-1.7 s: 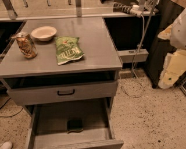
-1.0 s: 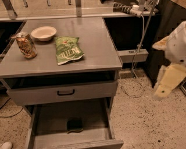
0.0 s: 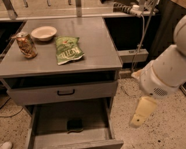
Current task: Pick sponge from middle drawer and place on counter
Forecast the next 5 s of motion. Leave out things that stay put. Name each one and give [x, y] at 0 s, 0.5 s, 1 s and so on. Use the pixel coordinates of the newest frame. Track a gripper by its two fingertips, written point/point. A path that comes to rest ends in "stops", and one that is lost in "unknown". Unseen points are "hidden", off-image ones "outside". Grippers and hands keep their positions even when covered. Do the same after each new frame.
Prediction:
robot gripper with yellow fingers: [133, 126]/[132, 75] [117, 135]/[120, 89] [112, 138]/[116, 94] [107, 139]/[111, 95] [89, 141]/[95, 100] [86, 140]/[92, 102] [83, 138]/[90, 104] [80, 138]/[87, 105] [78, 139]/[85, 107] [75, 135]/[81, 105] [76, 135]/[82, 105]

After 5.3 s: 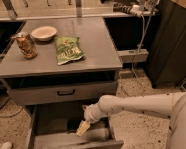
green and yellow sponge: [75, 125] [75, 125] [75, 125] [75, 125] [75, 125] [75, 125] [75, 125] [74, 127] [74, 127] [75, 127] [80, 127]
robot gripper with yellow fingers: [78, 135]/[83, 106] [79, 136]/[84, 108] [78, 137]/[83, 110] [76, 139]/[81, 112] [74, 139]/[79, 113] [73, 139]/[77, 114] [72, 137]/[76, 116] [71, 132]/[74, 120] [71, 131]/[73, 120] [72, 131]/[75, 120] [77, 131]/[80, 120]

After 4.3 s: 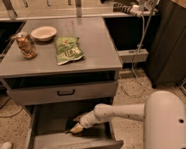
green and yellow sponge: [74, 127] [78, 127] [83, 127] [86, 127] [87, 124] [95, 118] [101, 113] [103, 110] [105, 105] [112, 94] [114, 87]
robot gripper with yellow fingers: [71, 131]/[73, 120] [75, 131]/[78, 120] [80, 131]/[83, 120] [83, 130]/[87, 119] [84, 127]/[88, 116] [92, 120]/[97, 110] [96, 116]/[102, 105] [99, 113]/[105, 102] [101, 108]/[108, 97] [107, 96]/[115, 85] [108, 90]/[117, 79]

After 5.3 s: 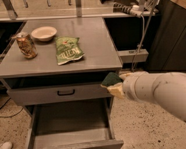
green and yellow sponge: [113, 85] [113, 76] [112, 66] [110, 57] [106, 48] [101, 48] [100, 50] [100, 53] stops
robot gripper with yellow fingers: [108, 88]/[116, 77] [106, 78]/[115, 67] [105, 68]/[115, 58] [103, 58]/[113, 49] [100, 49]/[109, 42] [96, 48]/[105, 42] [94, 50]/[103, 45] [94, 53]/[103, 48] stops

